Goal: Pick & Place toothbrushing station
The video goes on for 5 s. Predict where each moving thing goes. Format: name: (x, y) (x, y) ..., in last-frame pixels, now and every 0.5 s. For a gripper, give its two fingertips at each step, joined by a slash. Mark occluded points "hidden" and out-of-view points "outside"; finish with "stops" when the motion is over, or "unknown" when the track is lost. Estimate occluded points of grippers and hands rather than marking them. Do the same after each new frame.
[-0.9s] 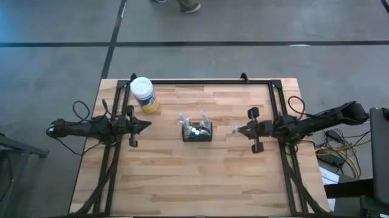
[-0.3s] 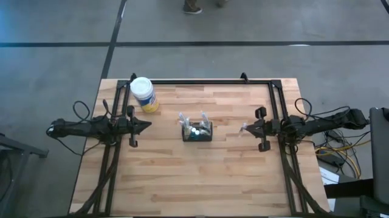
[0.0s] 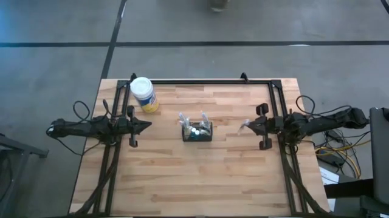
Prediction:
plastic-wrapped toothbrush: (243, 127) (218, 128) (205, 126) (204, 126) (203, 127) (202, 129) (202, 129) (202, 130) (203, 131) (205, 132) (208, 132)
robot's right gripper: (246, 125)/(246, 125) (220, 127)/(220, 127) (206, 126)/(206, 125) (206, 125)/(206, 125) (206, 126)/(206, 126) (206, 128)/(206, 128) (207, 129)/(207, 129) (208, 130)/(208, 130) (211, 130)/(211, 130) (209, 131)/(209, 131) (209, 134)/(209, 134)

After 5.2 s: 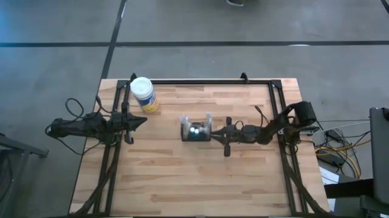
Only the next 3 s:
robot's right gripper: (209, 136)/(209, 134) (208, 138)/(208, 131) (212, 135)/(212, 127) (233, 124)/(233, 121) (252, 120)/(252, 120) stops

